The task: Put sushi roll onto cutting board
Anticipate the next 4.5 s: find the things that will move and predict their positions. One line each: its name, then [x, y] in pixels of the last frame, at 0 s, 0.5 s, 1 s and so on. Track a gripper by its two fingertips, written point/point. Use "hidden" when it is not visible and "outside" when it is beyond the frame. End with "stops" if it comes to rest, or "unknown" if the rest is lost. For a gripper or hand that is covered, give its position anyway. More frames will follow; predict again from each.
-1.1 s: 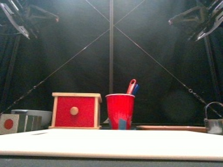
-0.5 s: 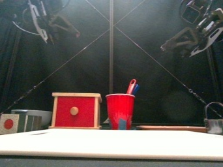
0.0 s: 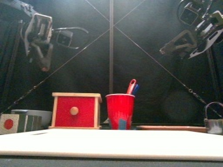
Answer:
toy sushi roll: [20, 124] [20, 124] [20, 124] [20, 123] [23, 117] [59, 96] [103, 115] [121, 123] stops
robot's left gripper: [47, 69]/[47, 69] [18, 96]/[35, 89] [13, 107]/[35, 100] [10, 124]/[34, 120] [15, 110]/[34, 107] [61, 95]/[82, 84] [96, 112]/[123, 104] [108, 118]/[140, 108] [103, 93]/[133, 80] [84, 64]/[98, 51]
robot's right gripper: [165, 47]/[165, 47] [162, 53]/[162, 53] [164, 57]/[164, 57] [165, 59]/[165, 59] [166, 61]/[166, 61] [166, 62]/[166, 62] [169, 65]/[169, 65] [170, 68]/[170, 68] [172, 71]/[172, 71] [161, 58]/[161, 58]

